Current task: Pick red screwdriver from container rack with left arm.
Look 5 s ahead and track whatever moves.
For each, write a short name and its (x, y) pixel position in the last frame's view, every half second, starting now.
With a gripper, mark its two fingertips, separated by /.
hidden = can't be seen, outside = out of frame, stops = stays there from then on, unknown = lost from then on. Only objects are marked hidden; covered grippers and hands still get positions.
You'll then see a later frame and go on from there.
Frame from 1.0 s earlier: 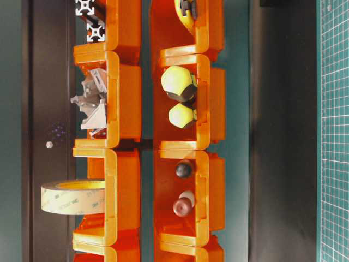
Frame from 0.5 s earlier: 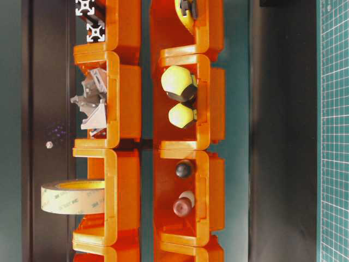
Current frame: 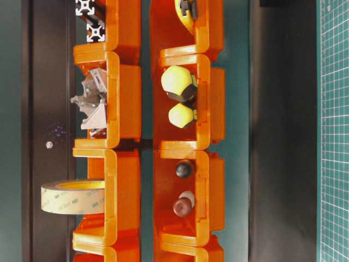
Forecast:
red and white screwdriver: (184, 204) (184, 204) (184, 204) (184, 204) (184, 204) (184, 204) (184, 204) (179, 204) (147, 208) (115, 212) (101, 211)
black two-finger gripper: outside (134, 237)/(139, 244) (139, 212)/(143, 220) (145, 201)/(153, 208) (149, 197)/(173, 203) (160, 195)/(207, 205) (172, 202)/(218, 213) (167, 201)/(203, 211) (122, 210)/(154, 226) (77, 219)/(106, 241) (54, 223)/(79, 249)

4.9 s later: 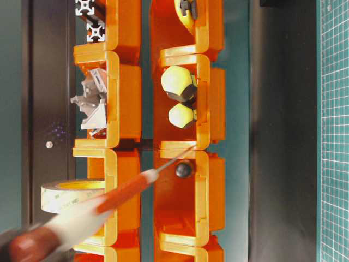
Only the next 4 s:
red and white screwdriver: (88, 215) (174, 189) (260, 164) (309, 137) (333, 110) (347, 90) (346, 84) stops
black two-finger gripper: (39, 227)/(64, 254) (135, 197)/(163, 220) (230, 167)/(261, 185) (269, 155)/(312, 175) (269, 155)/(331, 182) (236, 180)/(295, 206) (187, 220)/(222, 235) outside outside

